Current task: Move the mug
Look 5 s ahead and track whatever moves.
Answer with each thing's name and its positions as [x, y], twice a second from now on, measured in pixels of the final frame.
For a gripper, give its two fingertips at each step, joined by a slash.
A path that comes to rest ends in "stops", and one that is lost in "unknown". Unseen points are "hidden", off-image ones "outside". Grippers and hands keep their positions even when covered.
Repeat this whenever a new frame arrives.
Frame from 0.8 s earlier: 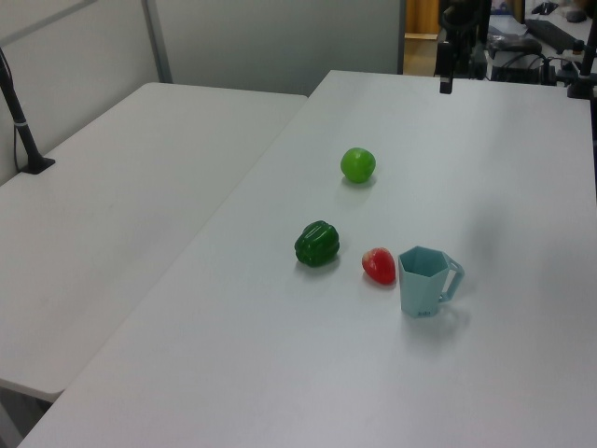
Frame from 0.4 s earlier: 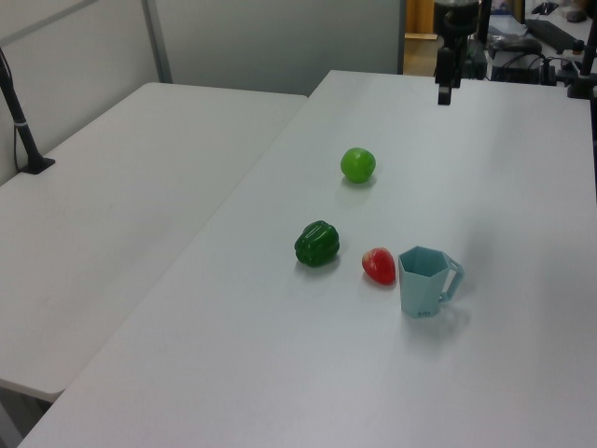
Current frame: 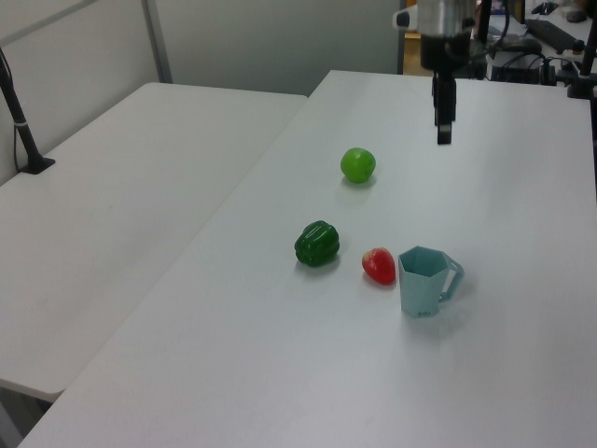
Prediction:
light blue hexagonal mug: [427, 281] [427, 281] [427, 281] [427, 281] [426, 281] [419, 278] [402, 248] [379, 168] [387, 112] [416, 112] [420, 132]
gripper: [439, 125]/[442, 142] [450, 191]/[464, 212] [457, 244]/[476, 269] [451, 264]/[465, 287] [454, 275]/[461, 287] [455, 276]/[459, 284] [435, 246]/[439, 254] [397, 161]/[397, 168] [412, 121]/[409, 126] [451, 117]/[447, 122] [447, 138]/[443, 142]

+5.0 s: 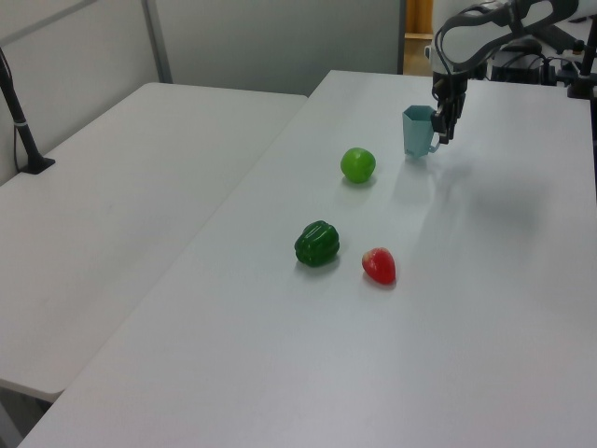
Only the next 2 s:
gripper: [447, 138]/[443, 142] [448, 142]/[442, 148] [448, 117]/[431, 132] [466, 80]/[449, 96] [477, 75]/[464, 93]

